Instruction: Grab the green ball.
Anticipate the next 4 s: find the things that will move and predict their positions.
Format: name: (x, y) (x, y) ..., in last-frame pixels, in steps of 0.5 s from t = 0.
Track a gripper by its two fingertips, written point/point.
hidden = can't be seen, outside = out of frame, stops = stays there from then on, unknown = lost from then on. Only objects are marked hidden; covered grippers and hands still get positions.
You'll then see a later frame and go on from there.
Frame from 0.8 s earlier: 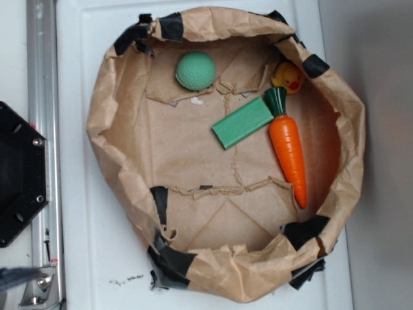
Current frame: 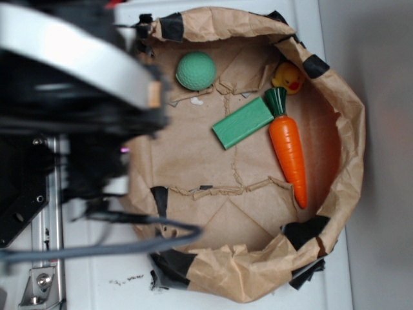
green dimpled ball: (196, 70) hidden hidden hidden (196, 70) hidden hidden hidden (216, 147)
robot's right gripper: (128, 85)/(116, 172) (265, 90)/(232, 147) (247, 110)/(208, 156) (234, 98)/(194, 145) (236, 68)/(201, 116) (227, 76)/(195, 117) (224, 79)/(203, 108) (234, 133)/(217, 160) (240, 166)/(233, 196)

